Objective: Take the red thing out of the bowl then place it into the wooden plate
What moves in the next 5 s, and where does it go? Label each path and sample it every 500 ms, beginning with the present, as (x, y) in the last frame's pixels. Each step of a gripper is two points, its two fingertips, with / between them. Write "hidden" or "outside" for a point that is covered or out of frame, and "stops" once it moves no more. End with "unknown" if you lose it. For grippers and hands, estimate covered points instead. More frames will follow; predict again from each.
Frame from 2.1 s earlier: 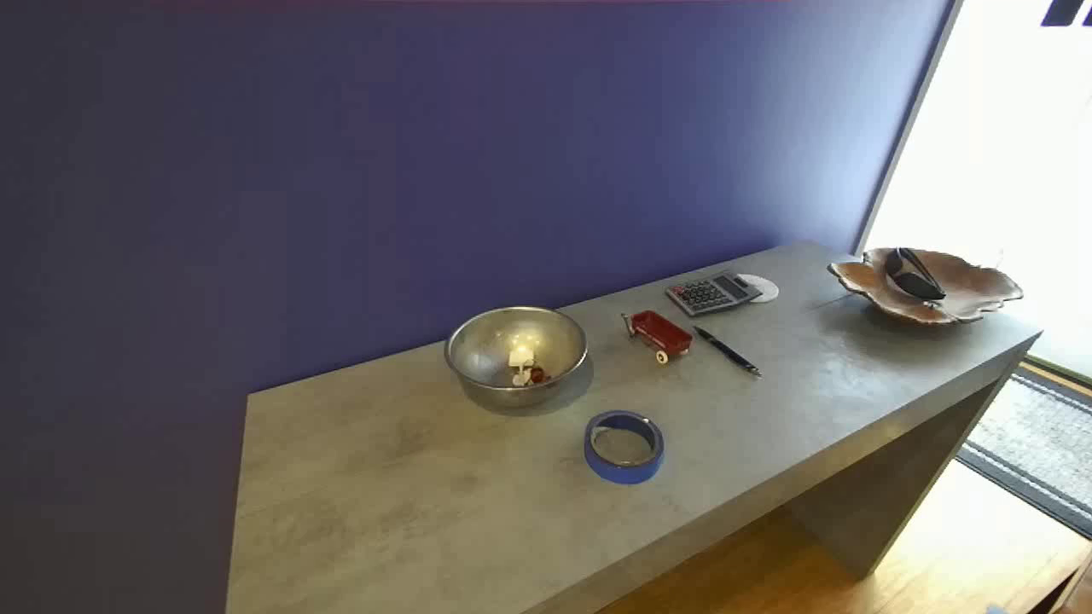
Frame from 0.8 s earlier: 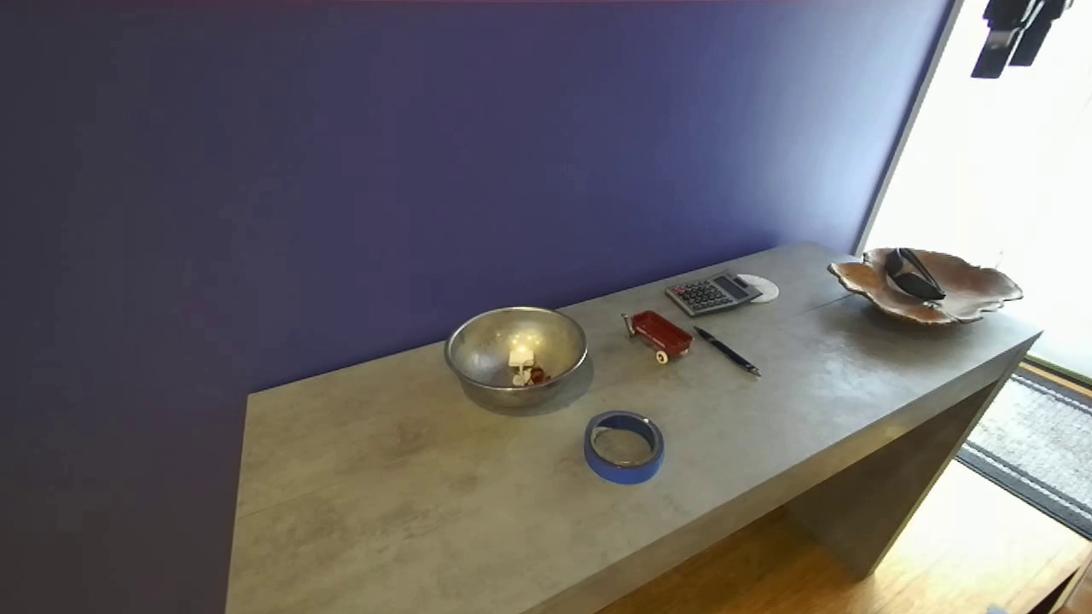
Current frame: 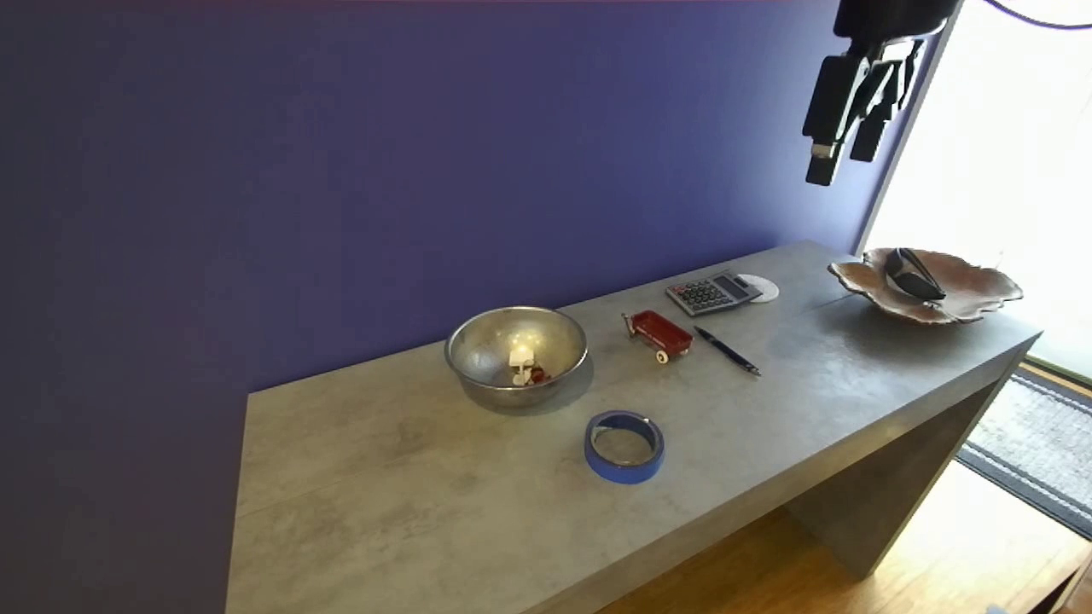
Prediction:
small red toy tricycle: (531, 375) (531, 375) (531, 375) (531, 375) (531, 375) (531, 375) (531, 375) (531, 375) (531, 375) (523, 370) (498, 355)
gripper: (858, 158)/(817, 180) (775, 182)/(750, 211) (644, 236)/(637, 276) (602, 252)/(595, 290) (554, 291)/(535, 329) (529, 319)/(503, 354) (542, 335)/(522, 356) (547, 353)/(530, 371) (544, 358)/(526, 378) (530, 364)/(529, 366) (498, 335)/(497, 336)

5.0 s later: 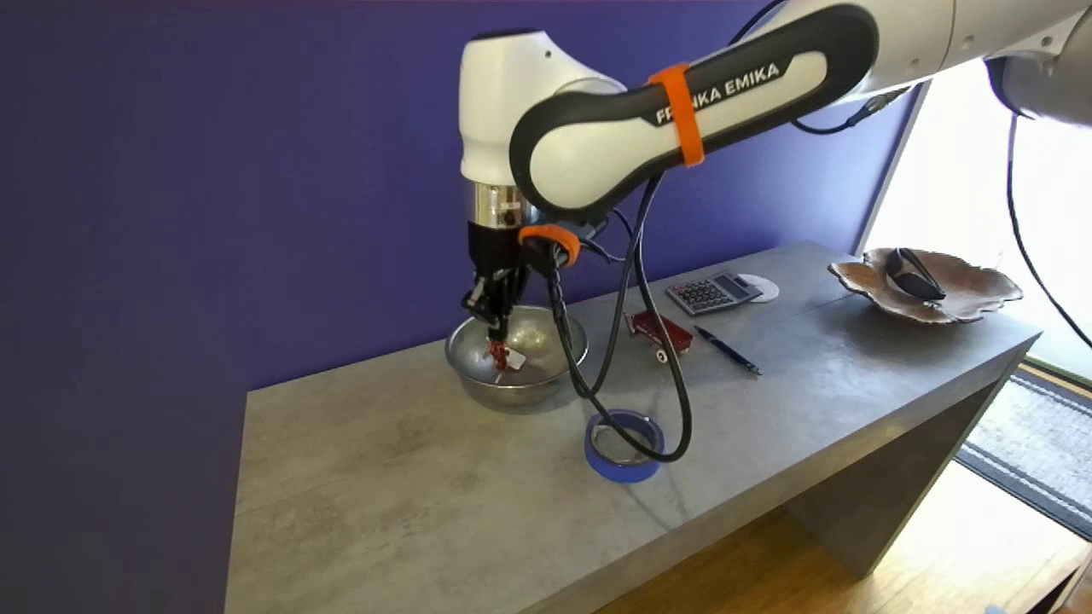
small red toy tricycle: (498, 355) (482, 293) (503, 262) (530, 254) (583, 234) (620, 224) (674, 219) (779, 207) (865, 215) (899, 211) (922, 234)
gripper: (498, 335)/(497, 336) (484, 260)/(482, 261) (510, 228)/(508, 228) (531, 227)/(529, 228) (606, 195)/(605, 195) (631, 190)/(629, 190) (679, 195)/(677, 195) (804, 176)/(802, 176) (882, 186)/(880, 186) (907, 184)/(904, 184) (936, 211)/(934, 211)

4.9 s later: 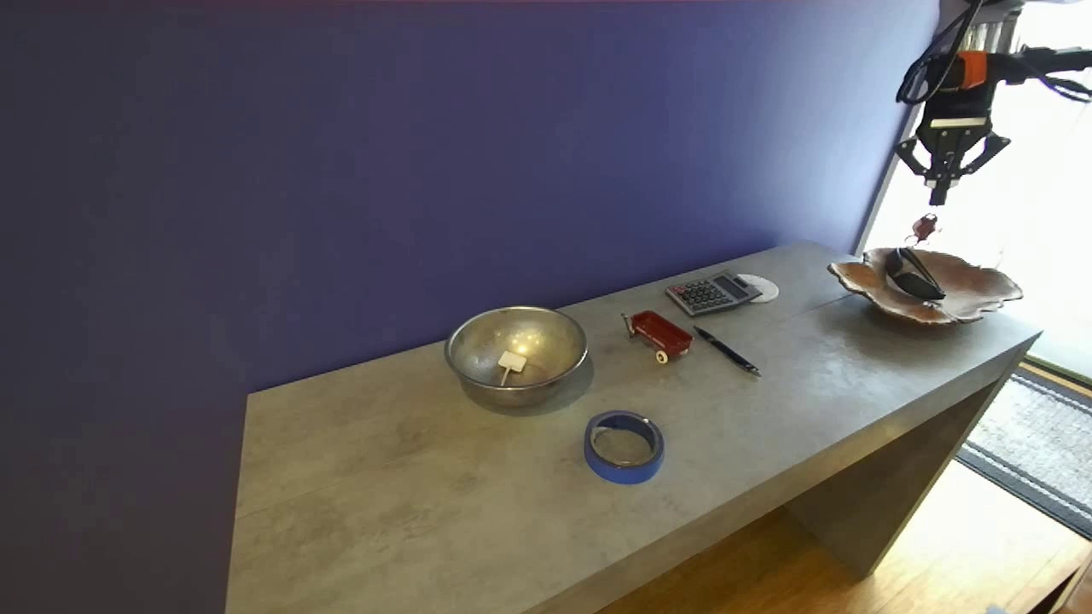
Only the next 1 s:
small red toy tricycle: (923, 229) (917, 270) (906, 297)
gripper: (938, 205)/(936, 205) (931, 247)/(926, 247) (950, 239)/(908, 239)

